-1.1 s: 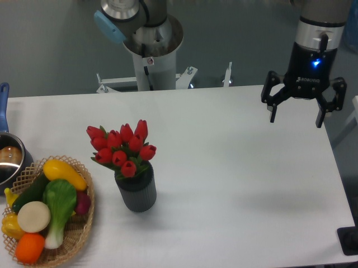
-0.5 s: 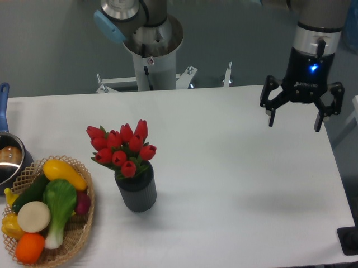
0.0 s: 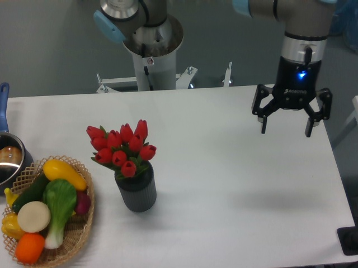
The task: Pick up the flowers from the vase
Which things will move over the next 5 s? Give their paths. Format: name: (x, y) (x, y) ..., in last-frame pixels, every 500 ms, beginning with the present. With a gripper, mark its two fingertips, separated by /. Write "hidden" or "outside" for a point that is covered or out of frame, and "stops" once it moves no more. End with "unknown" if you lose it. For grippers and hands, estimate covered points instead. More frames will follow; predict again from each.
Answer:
gripper: (306, 134)/(264, 131) (290, 141)/(251, 136) (259, 150)/(222, 140) (212, 149)/(184, 133) (182, 151)/(158, 131) (164, 152)/(141, 130) (159, 155)/(136, 132) (160, 161)/(138, 137) (156, 171)/(135, 146) (150, 174)/(130, 149) (144, 175)/(125, 149)

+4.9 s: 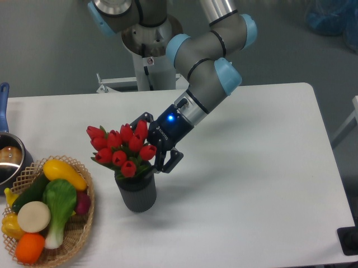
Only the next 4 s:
red tulip bouquet: (124, 156) (124, 156) (121, 157) (119, 157) (120, 153) (122, 144) (123, 131) (118, 111) (139, 87)
gripper: (145, 175)/(126, 149) (140, 176)/(122, 149) (133, 174)/(121, 155) (129, 171)/(122, 160) (124, 168)/(118, 159) (125, 163)/(119, 154) (132, 151)/(124, 142) (126, 134)/(118, 125) (134, 110)/(123, 100)

